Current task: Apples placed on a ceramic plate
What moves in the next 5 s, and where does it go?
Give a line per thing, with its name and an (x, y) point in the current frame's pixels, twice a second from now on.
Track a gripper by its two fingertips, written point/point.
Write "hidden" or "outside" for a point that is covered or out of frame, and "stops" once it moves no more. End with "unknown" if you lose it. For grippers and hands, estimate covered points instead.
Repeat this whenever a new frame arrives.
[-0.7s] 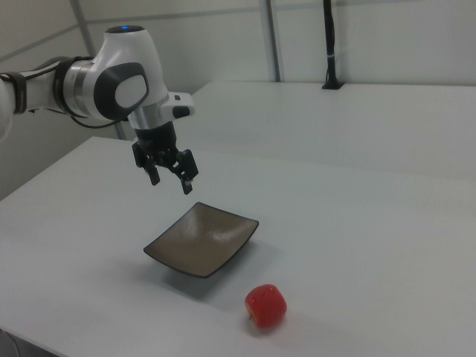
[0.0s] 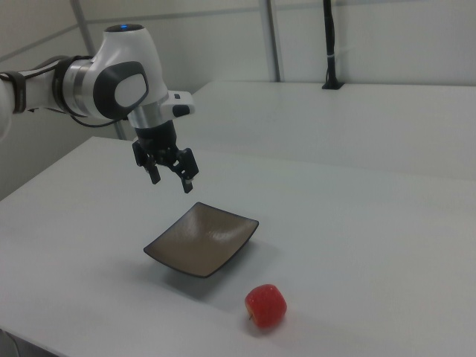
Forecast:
red apple: (266, 306) (266, 306) (266, 306) (266, 308) (268, 309) (270, 312) (260, 283) (244, 237) (231, 233) (218, 239) (207, 244)
gripper: (188, 191)/(159, 183) (214, 201)/(185, 190) (258, 241)/(230, 224) (277, 291)/(249, 272) (284, 310)/(256, 291) (286, 317)/(264, 303) (290, 303)/(268, 289) (265, 241)/(247, 227) (220, 230)/(204, 217) (220, 234)/(199, 218) (219, 234)/(198, 218)

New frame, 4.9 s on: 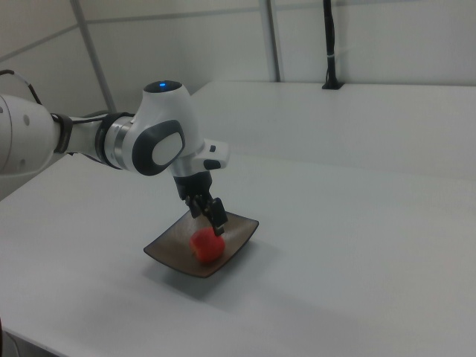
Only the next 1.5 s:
gripper: (220, 234)/(198, 218) (207, 219)/(183, 207) (186, 204)/(158, 197) (185, 203)/(157, 197)

